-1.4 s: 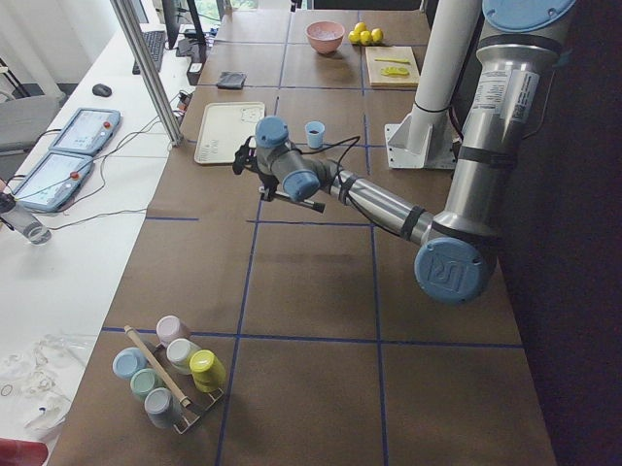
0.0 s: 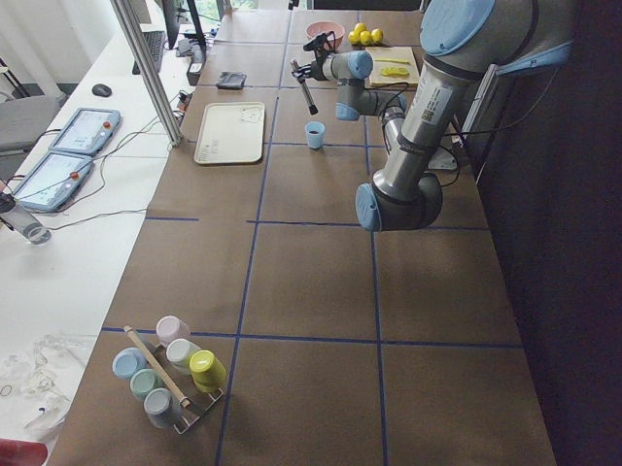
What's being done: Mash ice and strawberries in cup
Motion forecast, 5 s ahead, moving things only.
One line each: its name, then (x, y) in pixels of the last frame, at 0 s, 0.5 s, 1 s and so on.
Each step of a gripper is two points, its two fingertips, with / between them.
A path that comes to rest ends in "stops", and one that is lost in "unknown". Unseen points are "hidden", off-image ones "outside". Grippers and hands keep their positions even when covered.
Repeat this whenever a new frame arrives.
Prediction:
steel muddler with black tip: (304, 87) (305, 95) (306, 103) (309, 108) (310, 108) (310, 104) (299, 100) (291, 110) (294, 168) (298, 225) (300, 267)
robot's left gripper: (293, 74)/(298, 71) (290, 79)/(295, 76) (293, 89)/(298, 86) (300, 92)/(305, 89) (300, 96)/(305, 93) (300, 91)/(305, 88) (291, 73)/(297, 70) (274, 92)/(279, 89) (260, 142)/(264, 137) (272, 227)/(274, 220) (281, 295)/(282, 287)

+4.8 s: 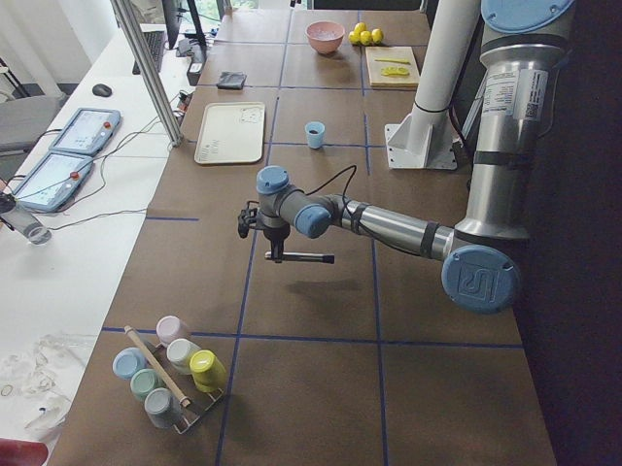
steel muddler with black tip: (299, 257) (301, 280) (302, 303) (302, 315) stops
robot's left gripper: (281, 273)/(282, 266) (278, 305)/(279, 297) (281, 319)/(282, 311) (282, 323)/(283, 316) (280, 329)/(283, 309) (268, 311)/(272, 285) (248, 315)/(255, 283) (251, 310)/(256, 275) (268, 313)/(272, 278) (272, 313)/(276, 278) (278, 314)/(281, 279)
robot's right gripper: (292, 9)/(297, 6) (292, 10)/(297, 7) (292, 10)/(297, 7) (292, 10)/(297, 7) (292, 10)/(297, 6) (292, 9)/(297, 6) (295, 1)/outside (304, 1)/outside stops

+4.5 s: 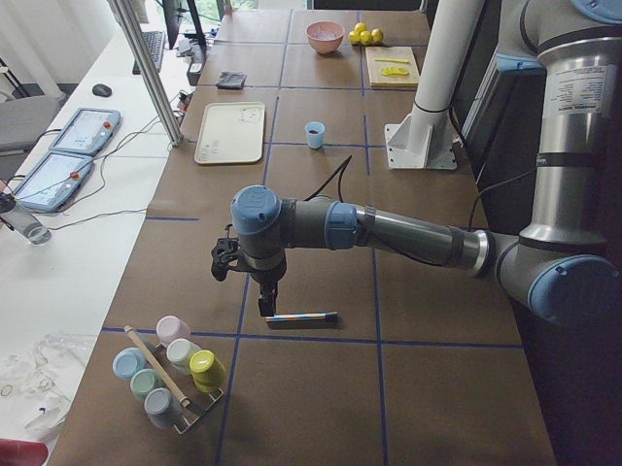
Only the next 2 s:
robot's left gripper: (272, 312)/(276, 278) (278, 314)/(281, 279) (287, 320)/(289, 285) stops

